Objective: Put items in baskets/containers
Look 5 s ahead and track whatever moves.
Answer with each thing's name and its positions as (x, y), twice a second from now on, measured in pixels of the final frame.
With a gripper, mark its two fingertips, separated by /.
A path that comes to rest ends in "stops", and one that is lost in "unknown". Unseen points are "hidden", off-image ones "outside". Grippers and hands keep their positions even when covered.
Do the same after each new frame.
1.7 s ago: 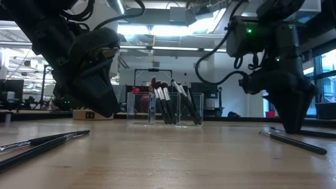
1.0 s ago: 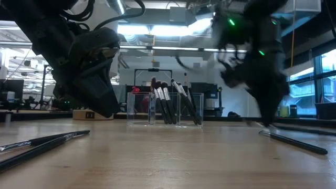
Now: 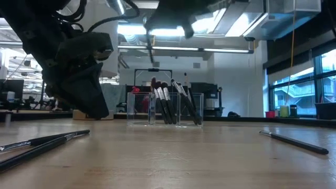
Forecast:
black makeup brush: (149, 40) (145, 65) (142, 89) (140, 104) stops
black makeup brush: (293, 142) (293, 142) (293, 142) (293, 142) (293, 142) (293, 142) (293, 142) (295, 142) (303, 144) (298, 139) (297, 136)
robot's left gripper: (102, 118)/(107, 115) (77, 126)/(82, 126) (75, 126)/(81, 126) (76, 125)/(82, 125) (85, 118)/(91, 119) (93, 113)/(100, 113) (101, 109)/(107, 108) (99, 111)/(104, 111) stops
robot's right gripper: (146, 29)/(147, 30) (136, 67)/(137, 67) (133, 68)/(138, 71) (166, 25)/(167, 33) (280, 27)/(268, 37) outside/(333, 35) (281, 108)/(281, 108) (253, 109)/(259, 109) (271, 138)/(276, 134) (275, 147)/(274, 144) (271, 146)/(270, 146)

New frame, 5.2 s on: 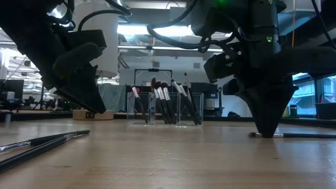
black makeup brush: (297, 135) (272, 120) (192, 71) (134, 45) (140, 78) (141, 93) (141, 100) (141, 100) (141, 100) (141, 100) hidden
thin black makeup brush: (37, 151) (37, 151) (37, 152) (38, 153) (38, 153) (38, 153) (38, 153) (37, 152) (37, 152) (36, 151) (106, 167)
robot's left gripper: (99, 111)/(104, 111) (99, 111)/(104, 111) (99, 111)/(104, 111) (89, 120)/(94, 121) (89, 119)/(95, 120) (92, 116)/(98, 117) (90, 118)/(95, 119) (79, 115)/(85, 114) (69, 101)/(74, 102) (39, 93)/(45, 95) (35, 91)/(42, 93)
robot's right gripper: (272, 146)/(269, 146) (266, 141)/(265, 140) (156, 41)/(156, 42) (127, 25)/(128, 26) (136, 61)/(137, 61) (139, 70)/(141, 70) (138, 69)/(142, 73) (154, 72)/(158, 78) (137, 67)/(130, 69) (50, 122)/(44, 113) (39, 134)/(32, 124)

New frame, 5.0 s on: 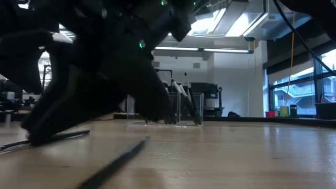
thin black makeup brush: (40, 141) (51, 140) (120, 135) (143, 72) (161, 51) (156, 65) (141, 84) (140, 102) stops
thin black makeup brush: (111, 168) (188, 168) (239, 168) (257, 167) (257, 167) (256, 167) (244, 167) (219, 167) (197, 167) (171, 167) (139, 167)
robot's left gripper: (34, 91)/(41, 93) (33, 91)/(40, 93) (33, 91)/(40, 93) (20, 91)/(26, 92) (17, 87)/(24, 86) (44, 87)/(51, 87) (41, 89)/(48, 90) (41, 89)/(48, 90) (45, 88)/(51, 89) (58, 91)/(65, 92) (56, 93)/(62, 93)
robot's right gripper: (36, 135)/(30, 124) (60, 158)/(55, 151) (137, 151)/(136, 151) (142, 72)/(142, 72) (164, 40)/(164, 40) (153, 51)/(154, 51) (139, 68)/(139, 68) (138, 68)/(142, 69) (184, 28)/(183, 34) (227, 82)/(210, 80) (187, 146)/(168, 140)

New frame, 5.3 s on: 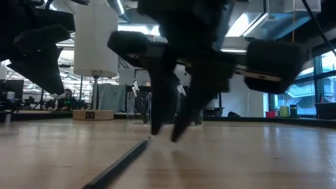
thin black makeup brush: (118, 167) (84, 156) (79, 144) (116, 130) (123, 127) (110, 129) (101, 129) (92, 128) (115, 105) (147, 77) (172, 54)
robot's left gripper: (57, 93)/(63, 93) (57, 92)/(63, 93) (60, 90)/(65, 91) (61, 88)/(66, 90) (59, 88)/(64, 91) (79, 94)/(85, 94) (98, 115)/(106, 115) (89, 133)/(93, 134) (114, 116)/(115, 116) (166, 71)/(168, 70) (177, 51)/(178, 50)
robot's right gripper: (174, 138)/(158, 132) (128, 146)/(115, 139) (143, 159)/(143, 159) (158, 114)/(157, 114) (169, 80)/(169, 79) (184, 74)/(183, 72) (222, 50)/(222, 50) (242, 45)/(241, 47) (219, 53)/(220, 55) (210, 39)/(210, 57) (190, 44)/(194, 61)

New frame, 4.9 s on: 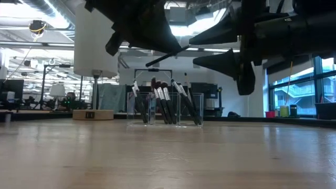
thin black makeup brush: (172, 54) (177, 49) (179, 55) (161, 82) (134, 65) (144, 75) (139, 94) (136, 102) stops
robot's left gripper: (177, 52)/(178, 51) (183, 43)/(184, 42) (185, 45)/(186, 44) (166, 52)/(172, 48) (107, 21)/(114, 14) (102, 23)/(109, 17) (101, 25)/(108, 19) (103, 29)/(110, 25) (143, 56)/(151, 56) (148, 40)/(154, 42) (132, 38)/(134, 35)
robot's right gripper: (189, 44)/(193, 61) (187, 37)/(190, 51) (188, 38)/(188, 41) (166, 60)/(166, 61) (130, 45)/(131, 46) (139, 58)/(140, 59) (140, 69)/(144, 72) (168, 38)/(169, 43) (216, 39)/(213, 43) (232, 5)/(230, 7) (247, 21)/(246, 22)

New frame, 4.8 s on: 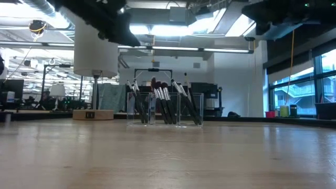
robot's left gripper: (135, 46)/(140, 46) (117, 38)/(119, 35) (99, 29)/(100, 25) (93, 38)/(94, 34) (94, 44)/(93, 40) (94, 56)/(92, 52) stops
robot's right gripper: (241, 9)/(240, 10) (244, 39)/(244, 39) (255, 27)/(255, 27) (259, 30)/(259, 30) (259, 44)/(259, 44) (259, 61)/(259, 62) stops

